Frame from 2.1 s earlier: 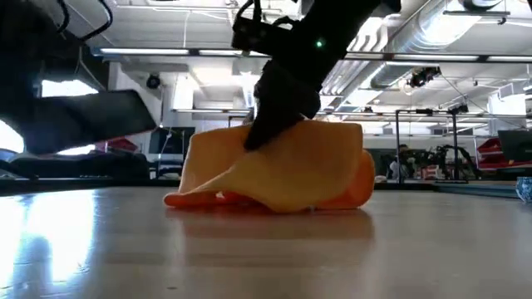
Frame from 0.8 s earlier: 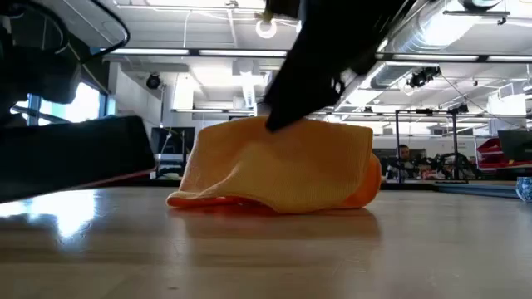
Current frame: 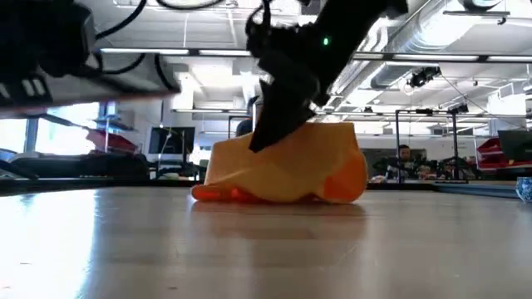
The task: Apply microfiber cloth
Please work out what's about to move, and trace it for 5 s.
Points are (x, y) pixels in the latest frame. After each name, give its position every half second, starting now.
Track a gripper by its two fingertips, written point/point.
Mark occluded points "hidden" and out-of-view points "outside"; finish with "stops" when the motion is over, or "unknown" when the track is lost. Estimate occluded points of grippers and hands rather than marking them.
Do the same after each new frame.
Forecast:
pink smartphone: (66, 85) (132, 124) (198, 164) (248, 206) stops
left gripper: outside outside (111, 202)/(121, 192) (175, 174)/(186, 170) (170, 81)/(153, 88) (142, 57)/(113, 69) (125, 34)/(84, 51) (149, 12)/(116, 36) (154, 53)/(117, 71) (153, 65)/(112, 88) (152, 76)/(106, 105)
right gripper: (250, 149)/(256, 152) outside outside (273, 178)/(282, 188) (295, 58)/(303, 66) (339, 43)/(346, 49) (383, 33)/(389, 42) (413, 71)/(460, 95) (422, 66)/(453, 106) (423, 66)/(453, 108) (424, 65)/(453, 111)

